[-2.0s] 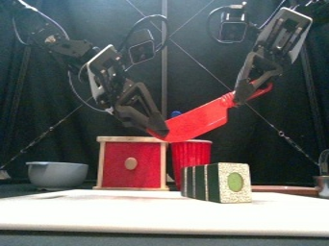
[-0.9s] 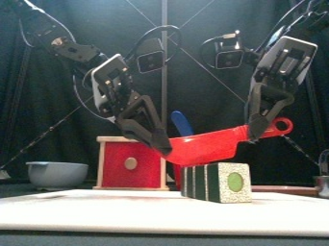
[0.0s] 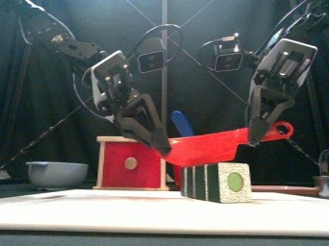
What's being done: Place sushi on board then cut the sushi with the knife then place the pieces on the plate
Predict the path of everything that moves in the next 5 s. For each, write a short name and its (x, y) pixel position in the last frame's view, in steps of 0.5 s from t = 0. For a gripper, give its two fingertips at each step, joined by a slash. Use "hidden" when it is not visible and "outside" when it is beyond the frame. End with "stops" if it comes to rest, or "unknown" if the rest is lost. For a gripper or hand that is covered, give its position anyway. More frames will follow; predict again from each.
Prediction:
red plastic knife: (219, 145) (220, 148) (217, 152) (218, 163) (220, 171) (218, 173) (216, 167) (215, 160) (219, 150) (223, 139) (224, 137)
robot's left gripper: (157, 133)/(156, 124) (156, 138)/(156, 130) (156, 140)/(156, 133) (155, 149)/(155, 144) (155, 153)/(155, 148) (155, 161)/(156, 157) (157, 161)/(158, 158) (158, 146)/(158, 141) (161, 127)/(159, 121) (159, 118)/(157, 110) (162, 123)/(160, 116)
robot's right gripper: (251, 132)/(250, 133) (251, 135)/(250, 136) (248, 138)/(247, 140) (249, 152)/(249, 153) (251, 159)/(250, 160) (251, 166)/(250, 166) (245, 166)/(244, 167) (240, 145)/(240, 146) (244, 127)/(244, 129) (252, 123)/(251, 125) (258, 128)/(257, 130)

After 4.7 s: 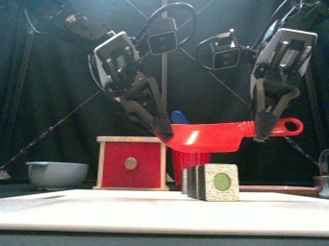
red plastic knife: (224, 135) (224, 138) (224, 142) (224, 145) (223, 145) (222, 145) (222, 146) (223, 147) (224, 155) (226, 166) (226, 173)
robot's left gripper: (160, 118)/(158, 110) (162, 126)/(160, 119) (163, 132)/(161, 125) (163, 133)/(161, 126) (163, 133)/(161, 127) (163, 132)/(161, 126) (163, 131)/(161, 124) (163, 131)/(161, 125) (161, 136)/(159, 130) (159, 147)/(157, 142) (158, 153)/(156, 148)
robot's right gripper: (256, 126)/(255, 128) (258, 129)/(257, 131) (256, 132)/(255, 134) (252, 132)/(251, 133) (251, 131)/(250, 133) (250, 131)/(249, 133) (250, 130)/(249, 132) (250, 132)/(250, 134) (253, 140)/(252, 142) (256, 151)/(256, 152) (261, 162)/(260, 163)

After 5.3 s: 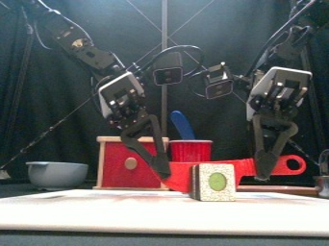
red plastic knife: (226, 173) (225, 172) (223, 144) (226, 135) (228, 137) (229, 143) (230, 146) (231, 147) (230, 145) (229, 142) (229, 142)
robot's left gripper: (159, 154)/(157, 149) (159, 154)/(157, 150) (163, 128)/(161, 122) (162, 113)/(159, 104) (160, 122)/(157, 113) (160, 123)/(157, 115) (160, 128)/(157, 120) (161, 128)/(158, 119) (161, 127)/(158, 118) (162, 121)/(158, 112) (162, 120)/(158, 112)
robot's right gripper: (260, 162)/(259, 163) (258, 161)/(257, 162) (250, 132)/(250, 134) (260, 122)/(258, 124) (262, 129)/(261, 131) (264, 133)/(263, 135) (264, 135)/(263, 137) (264, 137)/(263, 139) (263, 135)/(262, 137) (261, 131)/(260, 133) (261, 131)/(260, 133)

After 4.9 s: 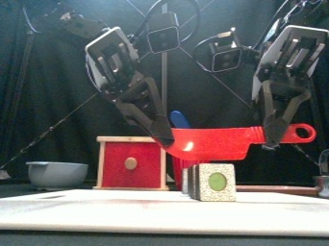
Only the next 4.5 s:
red plastic knife: (229, 142) (229, 146) (230, 151) (230, 157) (232, 166) (233, 169) (233, 158) (233, 143) (235, 129) (236, 115)
robot's left gripper: (162, 121)/(158, 112) (161, 125)/(157, 117) (161, 128)/(157, 120) (159, 136)/(156, 129) (157, 144)/(155, 137) (156, 147)/(153, 140) (155, 143)/(152, 135) (163, 108)/(159, 98) (168, 94)/(163, 81) (174, 76)/(169, 56)
robot's right gripper: (261, 131)/(260, 133) (262, 134)/(261, 136) (263, 137)/(262, 139) (266, 147)/(265, 149) (270, 158)/(269, 159) (273, 161)/(271, 162) (270, 154)/(268, 155) (261, 117)/(260, 119) (257, 102)/(256, 104) (256, 95)/(254, 98)

